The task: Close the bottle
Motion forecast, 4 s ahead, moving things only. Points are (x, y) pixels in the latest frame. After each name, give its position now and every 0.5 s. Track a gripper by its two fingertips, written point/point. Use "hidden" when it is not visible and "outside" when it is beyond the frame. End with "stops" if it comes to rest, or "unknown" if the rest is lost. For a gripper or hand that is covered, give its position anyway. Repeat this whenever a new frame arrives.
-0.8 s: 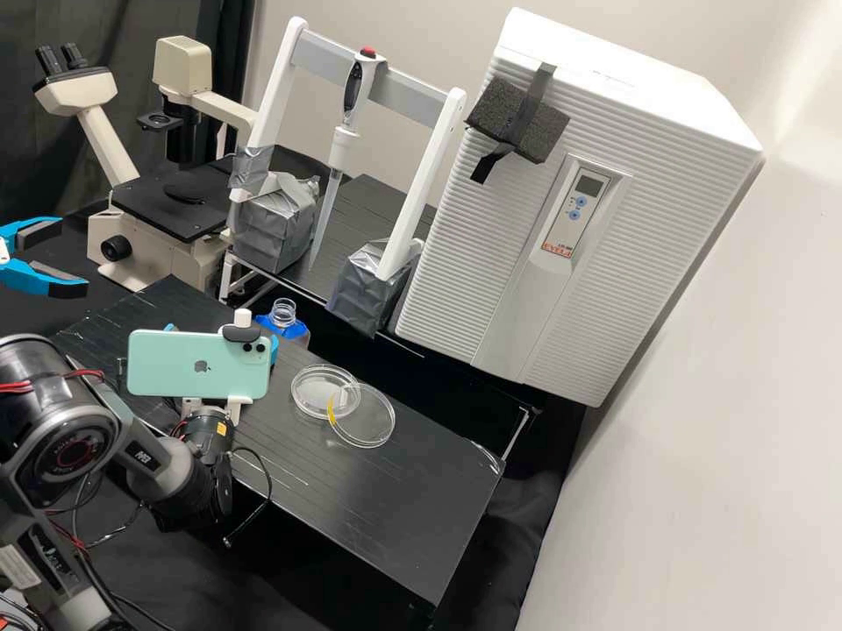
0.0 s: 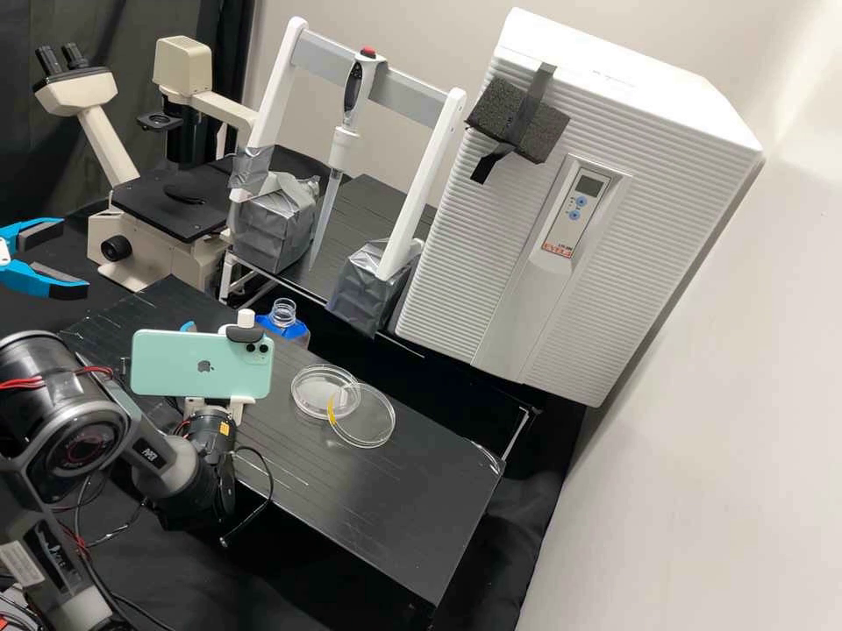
white bottle cap: hidden hidden (230, 335) (237, 326) (242, 321) hidden hidden hidden hidden
robot's right gripper: (246, 333)/(212, 330) (250, 334)/(216, 330) (253, 333)/(219, 328) (283, 289)/(250, 283) (294, 289)/(263, 283) (301, 294)/(269, 287) (303, 297)/(272, 290) (343, 314)/(233, 289) (344, 313)/(234, 290)

